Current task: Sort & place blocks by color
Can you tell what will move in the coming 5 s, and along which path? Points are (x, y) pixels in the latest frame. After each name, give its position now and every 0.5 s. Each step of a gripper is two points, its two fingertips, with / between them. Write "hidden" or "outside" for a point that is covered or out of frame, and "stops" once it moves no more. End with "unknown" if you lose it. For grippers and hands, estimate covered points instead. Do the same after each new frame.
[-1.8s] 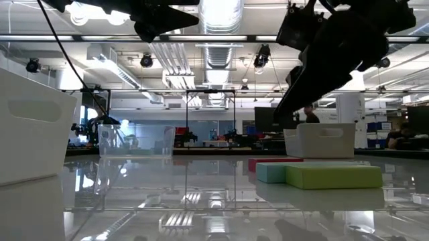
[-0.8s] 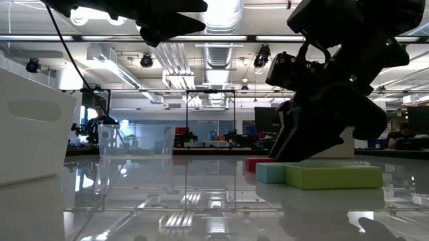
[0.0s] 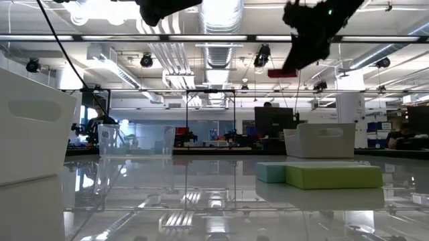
light blue block: (307, 171) (307, 171) (307, 171) (307, 171) (307, 171) (296, 170) (278, 167) (269, 165) (269, 165) (268, 165) (266, 111)
robot's left gripper: outside (201, 1)/outside (200, 5)/outside (200, 4)/outside (199, 9)/outside stops
robot's right gripper: (284, 73)/(287, 74) (306, 118)/(311, 118) (299, 111)/(309, 112) (290, 73)/(291, 80) (303, 58)/(297, 64) (304, 136)/(304, 136) (287, 163)/(287, 163) (264, 130)/(263, 130) (283, 154)/(271, 151) (278, 180)/(272, 175) (274, 140)/(268, 138)

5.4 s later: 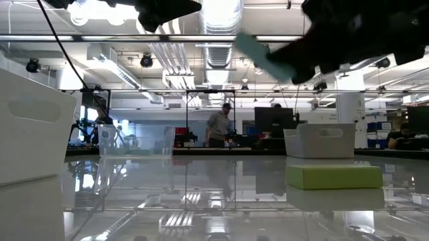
light blue block: (265, 58) (264, 13) (262, 1) (260, 0) (260, 0) (205, 37) (156, 80) (139, 125) (142, 141) (143, 147) (142, 147)
robot's left gripper: (199, 7)/outside outside outside outside outside (223, 18)/(227, 12) (163, 79)/(165, 78) (138, 122)/(137, 122) (141, 136)/(139, 136) (144, 142)/(142, 143) (146, 136)/(142, 137)
robot's right gripper: (266, 63)/(262, 68) outside/(257, 3) outside outside outside (258, 10)/(260, 21) (275, 14)/(275, 24) (272, 28)/(271, 36) stops

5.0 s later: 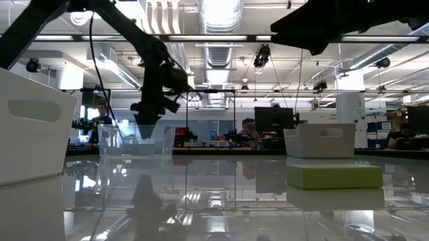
green block: (334, 177) (334, 177) (334, 177) (333, 177) (332, 177) (323, 151) hidden hidden (235, 0) (234, 0) (145, 8)
robot's left gripper: (146, 136)/(142, 137) (171, 79)/(170, 79) (196, 1)/outside outside outside outside outside outside outside outside (218, 5)/outside
robot's right gripper: (272, 30)/(271, 39) (283, 60)/(277, 68) (342, 75)/(317, 86) (398, 128)/(355, 129) (364, 177)/(332, 168) (348, 160)/(332, 155) (266, 16)/(260, 23) outside outside outside/(229, 1) outside/(238, 7)

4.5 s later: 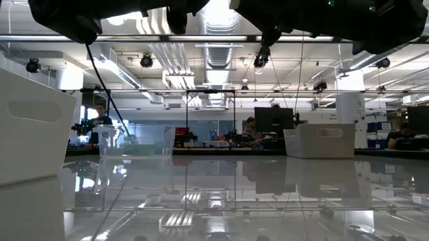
green block: (234, 0) (145, 8) (57, 16) hidden hidden hidden hidden hidden hidden hidden hidden
robot's left gripper: outside (218, 5)/outside (129, 28)/(127, 13) outside outside (106, 27)/(97, 23) (147, 32)/(147, 32) (124, 56)/(124, 56) (115, 69)/(115, 69) (111, 72)/(111, 72) (111, 73)/(111, 73)
robot's right gripper: outside/(229, 1) outside/(238, 7) outside/(251, 13) (252, 9)/(248, 24) (251, 9)/(248, 24) (260, 27)/(254, 33) (279, 40)/(275, 42) (305, 51)/(303, 52) (318, 56)/(317, 56) (325, 59)/(324, 60) (331, 55)/(330, 56)

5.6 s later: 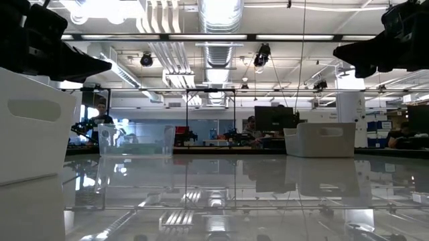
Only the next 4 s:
robot's left gripper: (110, 75)/(110, 75) (110, 88)/(110, 88) (110, 94)/(110, 94) (109, 100)/(109, 100) (108, 106)/(108, 106) (107, 113)/(107, 113) (105, 120)/(105, 120) (102, 131)/(102, 131) (97, 144)/(97, 144)

